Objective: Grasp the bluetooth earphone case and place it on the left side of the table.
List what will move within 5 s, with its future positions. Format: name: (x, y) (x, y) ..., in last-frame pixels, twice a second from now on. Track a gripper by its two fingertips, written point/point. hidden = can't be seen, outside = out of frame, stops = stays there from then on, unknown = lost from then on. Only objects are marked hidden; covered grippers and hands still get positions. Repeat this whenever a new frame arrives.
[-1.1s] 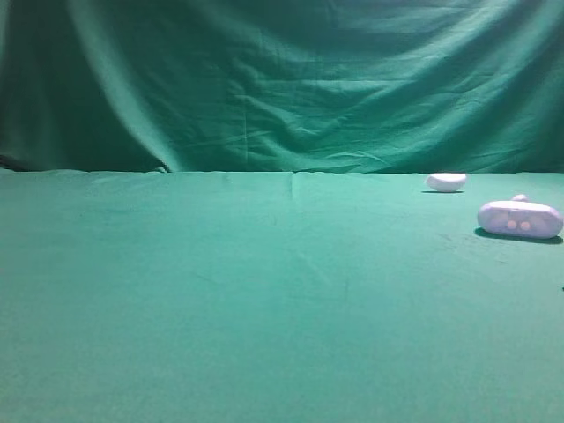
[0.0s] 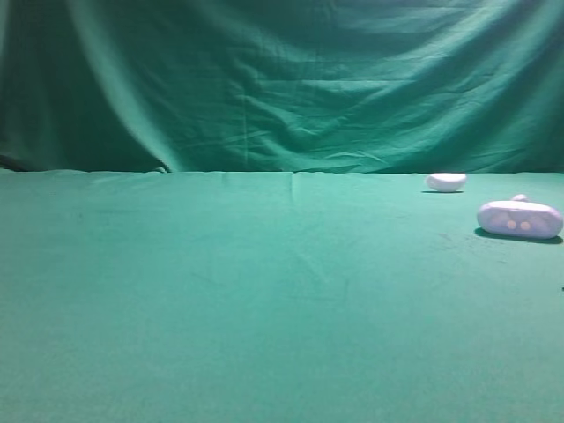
white earphone case: (520, 219) (520, 219) (520, 219) (520, 219) (520, 219) (510, 207) (501, 194) (429, 191) (279, 199) (128, 208) (73, 211)
black robot gripper: outside outside outside outside (526, 159)/(562, 153) (514, 175)/(554, 169) (502, 192)/(543, 185) (425, 204)/(472, 196) (264, 212)/(322, 201) (104, 219)/(173, 206) (58, 145)/(119, 141)

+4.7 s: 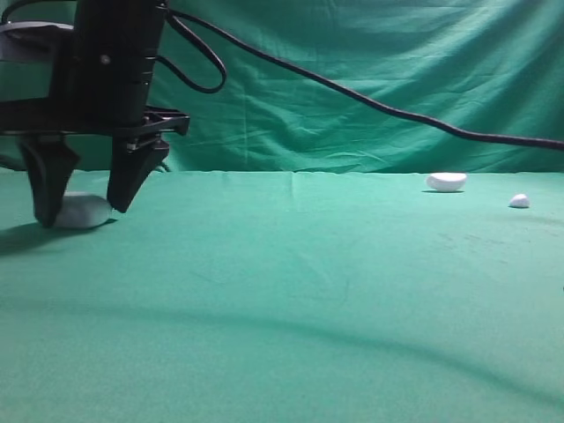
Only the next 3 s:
black robot gripper: (46, 222)/(119, 208) (65, 102)/(118, 103) outside outside outside outside outside

